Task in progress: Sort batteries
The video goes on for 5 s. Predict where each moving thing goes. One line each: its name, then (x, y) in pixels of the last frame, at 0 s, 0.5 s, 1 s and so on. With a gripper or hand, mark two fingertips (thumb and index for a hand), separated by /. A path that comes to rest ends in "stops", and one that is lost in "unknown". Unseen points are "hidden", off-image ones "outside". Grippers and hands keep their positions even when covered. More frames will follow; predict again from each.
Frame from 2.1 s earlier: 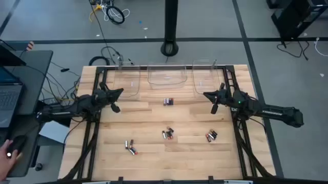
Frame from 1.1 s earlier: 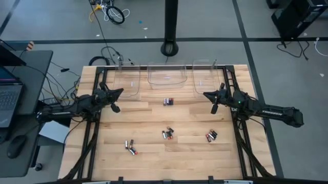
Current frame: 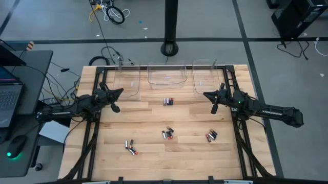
robot's right gripper: (203, 94)/(203, 93) (204, 92)/(204, 91) (207, 87)/(207, 87) (195, 89)/(195, 88) (178, 98)/(179, 95) (167, 107)/(168, 99) (163, 106)/(165, 98) (164, 99)/(164, 99) (166, 97)/(166, 97) (165, 98)/(165, 98) (163, 100)/(164, 100)

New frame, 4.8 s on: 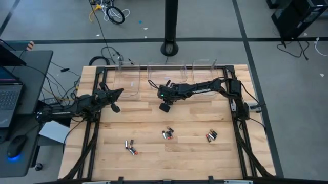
black and copper battery: (170, 102) (170, 102) (170, 102) (174, 102) (179, 103) (184, 103) (190, 104) (196, 104) (203, 105) (209, 105) (215, 105)
black and orange battery: (172, 102) (172, 102) (172, 102) (177, 102) (182, 103) (188, 103) (195, 104) (202, 104) (210, 105) (216, 106) (222, 106)
robot's right gripper: (164, 99)/(165, 99) (162, 101)/(162, 100) (160, 101)/(163, 99) (162, 103)/(164, 100) (161, 102)/(162, 101) (161, 101)/(161, 99) (196, 73)/(197, 72) (203, 76)/(204, 76) (203, 79)/(205, 79) stops

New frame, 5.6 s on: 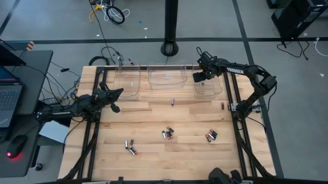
robot's right gripper: (202, 78)/(205, 78) (197, 77)/(198, 77) (182, 99)/(182, 99) (173, 118)/(173, 117) (170, 122)/(171, 122) (167, 129)/(168, 125) (168, 129)/(170, 126) (171, 125)/(172, 124) (170, 122)/(170, 120) (163, 100)/(164, 98) (165, 70)/(166, 68)

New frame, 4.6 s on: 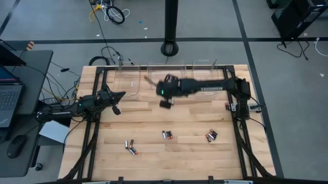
human hand: outside (185, 180)/(188, 175) (180, 179)/(182, 174) (182, 178)/(183, 172) (184, 177)/(184, 170) (186, 176)/(184, 169) outside outside outside outside outside
robot's left gripper: (126, 93)/(126, 93) (126, 93)/(126, 93) (126, 93)/(126, 93) (126, 93)/(126, 94) (126, 93)/(126, 93) (126, 93)/(126, 93) (127, 94)/(127, 95) (129, 102)/(129, 103) (133, 106)/(133, 106) (136, 118)/(136, 118) (135, 138)/(135, 139)
robot's right gripper: (163, 91)/(164, 90) (166, 69)/(167, 67) (161, 71)/(162, 69) (164, 75)/(164, 73) (166, 77)/(166, 75) (165, 78)/(166, 75) (165, 73)/(165, 72) (161, 86)/(161, 85) (166, 100)/(166, 100) (168, 102)/(168, 102) (167, 106)/(167, 105)

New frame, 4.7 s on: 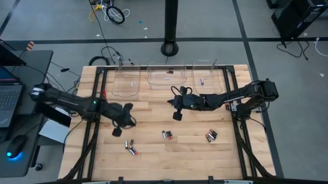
silver battery: (131, 152) (131, 152) hidden hidden hidden hidden hidden hidden (121, 166) (118, 171) (116, 173)
robot's left gripper: (136, 126)/(135, 127) (136, 147)/(135, 147) (138, 154)/(138, 155) (138, 153)/(138, 154) (139, 150)/(137, 156) (140, 151)/(137, 156) (138, 151)/(136, 154) (139, 147)/(138, 149) (141, 132)/(141, 133) (134, 97)/(135, 99) (128, 78)/(129, 79)
robot's right gripper: (167, 102)/(168, 102) (167, 109)/(167, 108) (168, 117)/(168, 116) (168, 119)/(168, 119) (168, 119)/(168, 119) (170, 120)/(170, 119) stops

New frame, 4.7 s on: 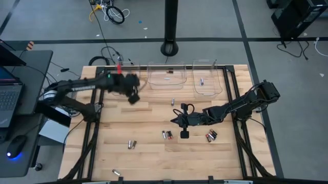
robot's left gripper: (131, 88)/(132, 89) (128, 78)/(129, 79) (130, 80)/(131, 81) (131, 79)/(133, 81) (132, 72)/(133, 74) (137, 73)/(137, 73) (143, 104)/(143, 105) (147, 124)/(147, 124) (147, 126)/(147, 127) (150, 127)/(150, 127) (146, 121)/(146, 122)
robot's right gripper: (171, 122)/(171, 121) (171, 122)/(171, 121) (172, 122)/(172, 122) (172, 122)/(172, 121) (171, 120)/(171, 120) (172, 120)/(172, 120) (175, 121)/(175, 121) (181, 121)/(181, 121) (180, 122)/(180, 121) (176, 112)/(177, 110) (170, 104)/(174, 101)

